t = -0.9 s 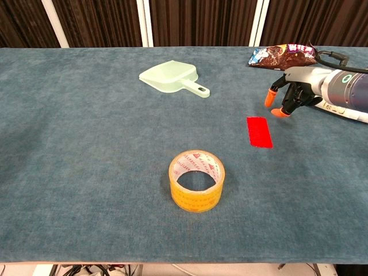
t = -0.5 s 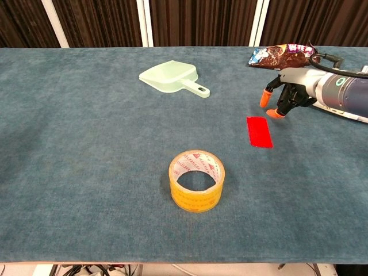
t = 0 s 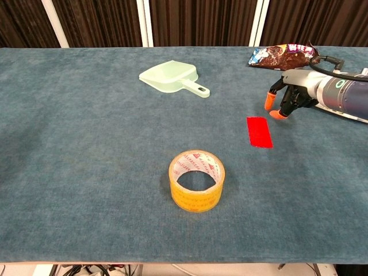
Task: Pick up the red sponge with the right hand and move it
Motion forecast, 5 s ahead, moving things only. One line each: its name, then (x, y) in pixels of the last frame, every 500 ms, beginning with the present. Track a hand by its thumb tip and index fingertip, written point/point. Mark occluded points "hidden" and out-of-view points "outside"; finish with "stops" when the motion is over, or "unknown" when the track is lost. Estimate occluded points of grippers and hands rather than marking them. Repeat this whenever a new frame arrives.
flat red rectangular strip: (259, 132) (259, 132) (259, 132) (259, 132) (259, 132) (259, 132) (259, 131) (257, 130) (247, 115) (237, 57) (232, 22)
right robot hand: (271, 113)/(267, 109) (269, 118)/(266, 116) (265, 119)/(262, 116) (261, 120)/(259, 117) (260, 119)/(258, 116) (260, 119)/(259, 116) (259, 117)/(258, 114) (255, 115)/(253, 112) (250, 112)/(248, 109) outside outside

